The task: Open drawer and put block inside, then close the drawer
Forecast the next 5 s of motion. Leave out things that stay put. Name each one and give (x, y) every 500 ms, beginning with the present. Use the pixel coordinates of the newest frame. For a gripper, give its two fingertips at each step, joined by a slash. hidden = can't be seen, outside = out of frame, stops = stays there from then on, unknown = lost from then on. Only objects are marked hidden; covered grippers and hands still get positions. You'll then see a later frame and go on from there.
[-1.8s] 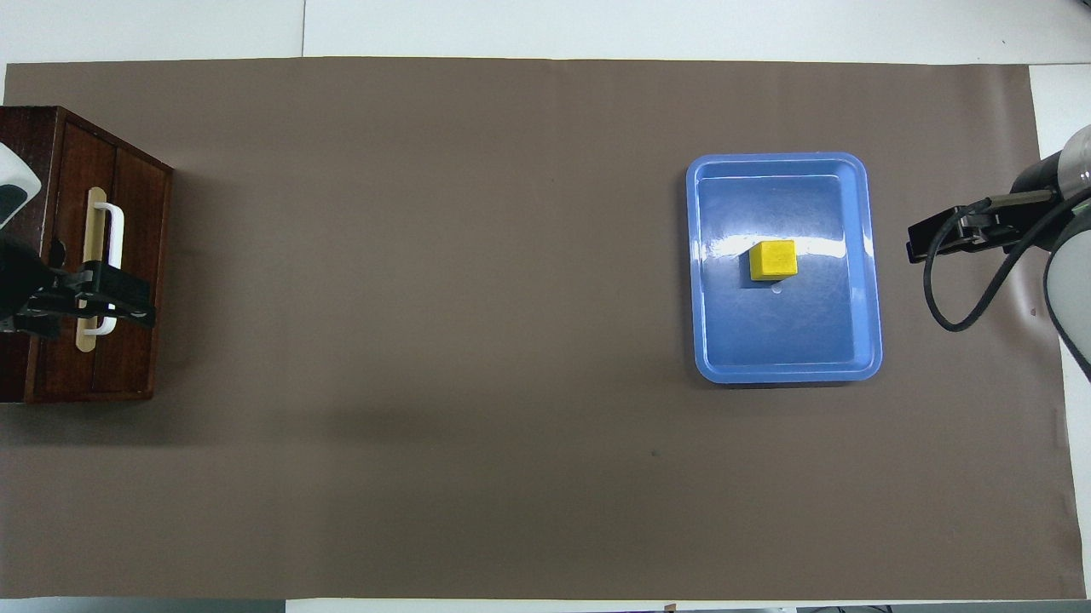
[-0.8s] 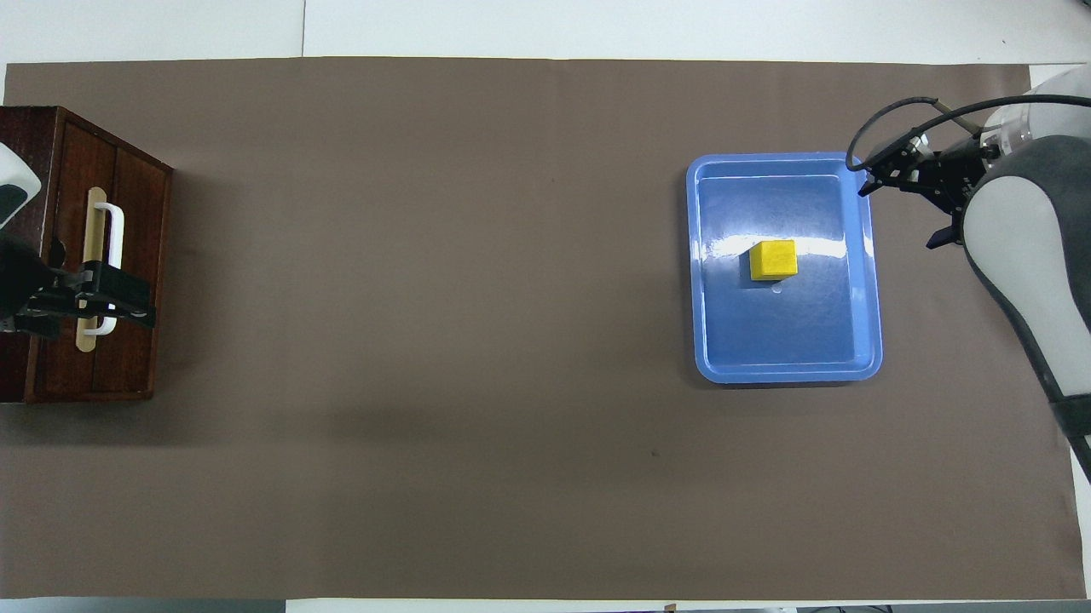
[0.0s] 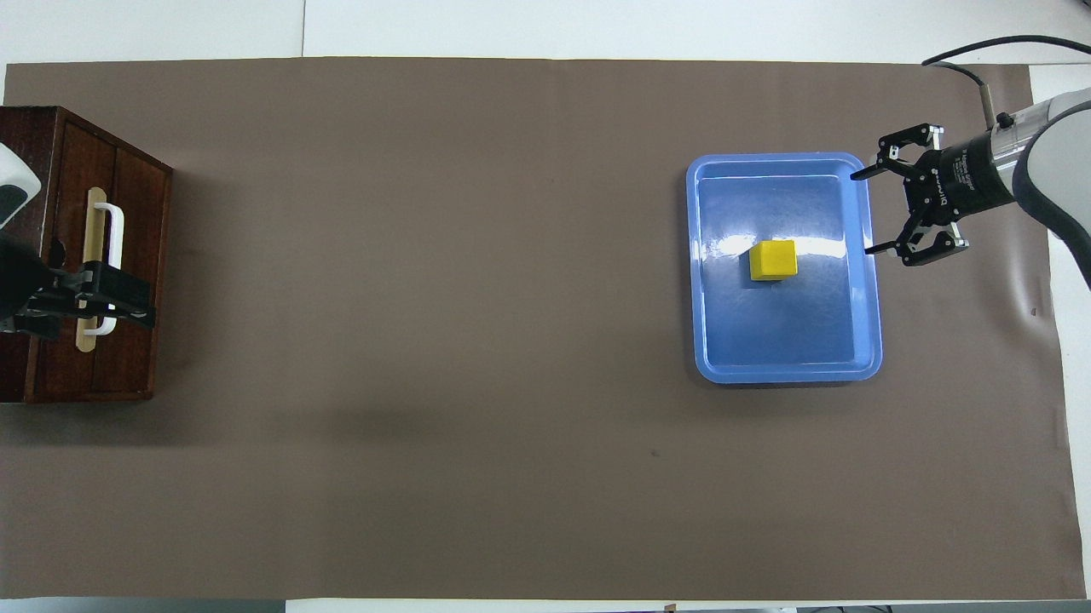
yellow block: (774, 259) (774, 259) (774, 259) (774, 259) (774, 259) (774, 259) (774, 259) (774, 259) (771, 262) (771, 238) (671, 211)
wooden drawer with white handle: (72, 262) (72, 262) (72, 262) (72, 262) (72, 262) (72, 262) (72, 262) (78, 261) (105, 259) (131, 257) (133, 257)
robot's left gripper: (141, 317)/(49, 329) (140, 313)/(48, 326) (125, 284)/(26, 290) (152, 274)/(59, 274) (180, 273)/(94, 269) (183, 266)/(102, 254) (183, 259)/(103, 248) (201, 248)/(122, 247) (263, 245)/(188, 246) (308, 252)/(235, 251) (330, 256)/(257, 256)
robot's right gripper: (868, 248)/(854, 180) (830, 266)/(820, 205) (821, 286)/(810, 226) (800, 280)/(793, 222) (783, 280)/(778, 222) (777, 289)/(773, 232) (777, 293)/(772, 236) (776, 292)/(772, 241) (775, 282)/(771, 248) (774, 260)/(769, 225) (692, 223)/(685, 185)

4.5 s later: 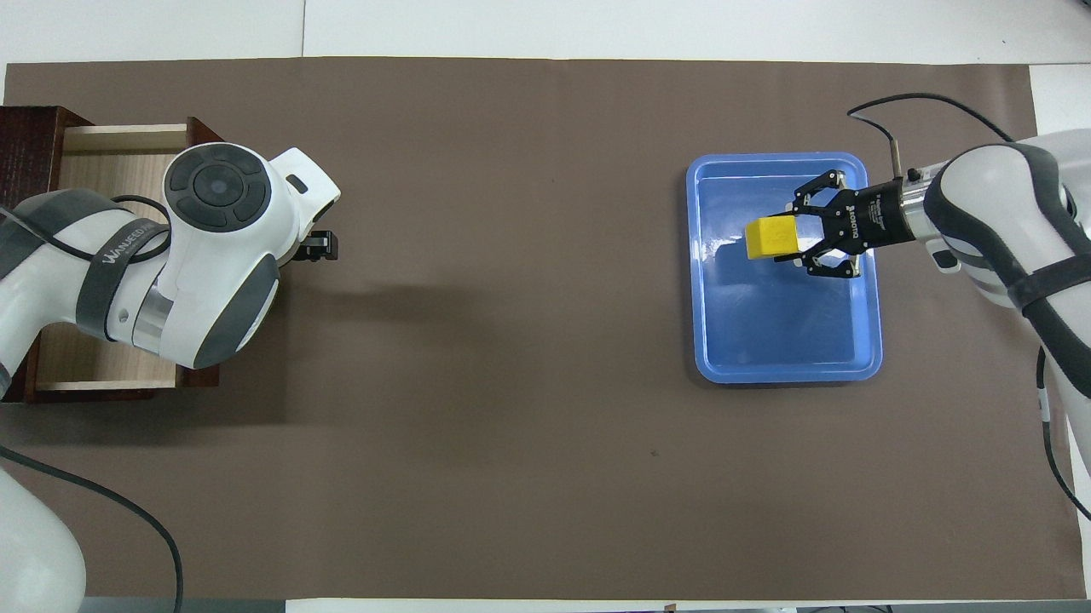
yellow block: (771, 237) (664, 209) (553, 211) (482, 238) (457, 252) (451, 254) (454, 253) (456, 250) (457, 249) (455, 248) (406, 234)
robot's left gripper: (310, 252)/(236, 250) (329, 256)/(256, 256) (314, 221)/(245, 256) (302, 197)/(277, 267) (352, 187)/(351, 261) (402, 202)/(404, 273) (436, 215)/(438, 283) (437, 225)/(439, 275) (438, 231)/(440, 271) (438, 231)/(440, 271) (406, 215)/(409, 255)
robot's right gripper: (775, 257)/(769, 221) (682, 222)/(675, 183) (559, 233)/(557, 194) (488, 262)/(488, 223) (464, 280)/(463, 241) (464, 277)/(463, 238) (465, 276)/(464, 237) (466, 275)/(466, 236) (468, 274)/(467, 234) (468, 275)/(468, 232) (515, 257)/(518, 188)

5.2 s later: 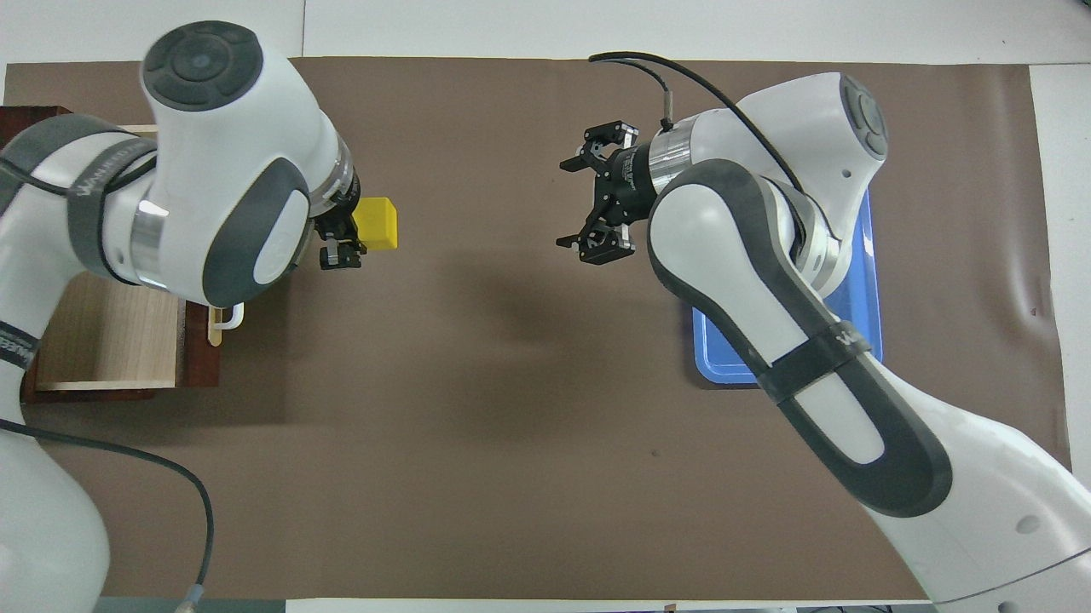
yellow block: (372, 225) (170, 210) (144, 233) (143, 258) (147, 266) (148, 267) (147, 268) (136, 269) (63, 267) hidden hidden
wooden drawer with white handle: (133, 257) (133, 257) (133, 257) (133, 257) (133, 257) (133, 257) (131, 257) (124, 257) (90, 259) (72, 262) (72, 262)
robot's left gripper: (351, 206)/(355, 247) (146, 189)/(147, 236) (99, 213)/(99, 256) (131, 241)/(131, 280) (127, 241)/(128, 291) (119, 190)/(121, 268) (258, 212)/(259, 281) (209, 227)/(206, 294) (134, 225)/(127, 294) (81, 232)/(73, 301) (69, 226)/(57, 297)
robot's right gripper: (560, 240)/(564, 170) (661, 248)/(656, 171) (825, 304)/(770, 243) (919, 282)/(838, 269) (951, 274)/(867, 272) (975, 250)/(884, 253) (980, 263)/(888, 267) stops

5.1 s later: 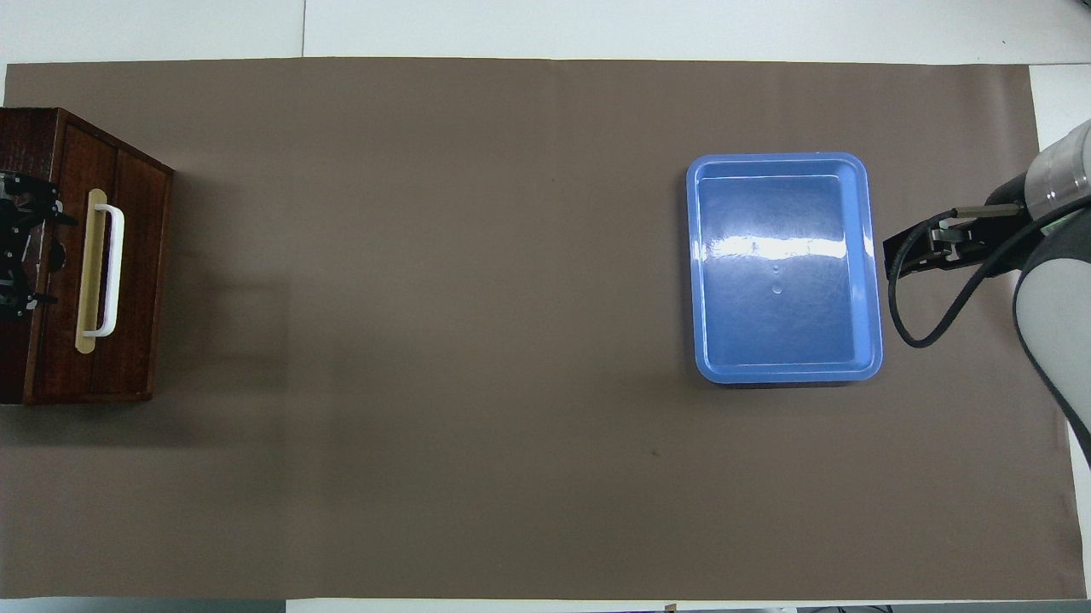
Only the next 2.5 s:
robot's left gripper: (59, 223)/(40, 295) (71, 259)/outside (109, 297)/(18, 324) (119, 293)/(27, 304) (119, 294)/(25, 301) (115, 280)/(22, 288)

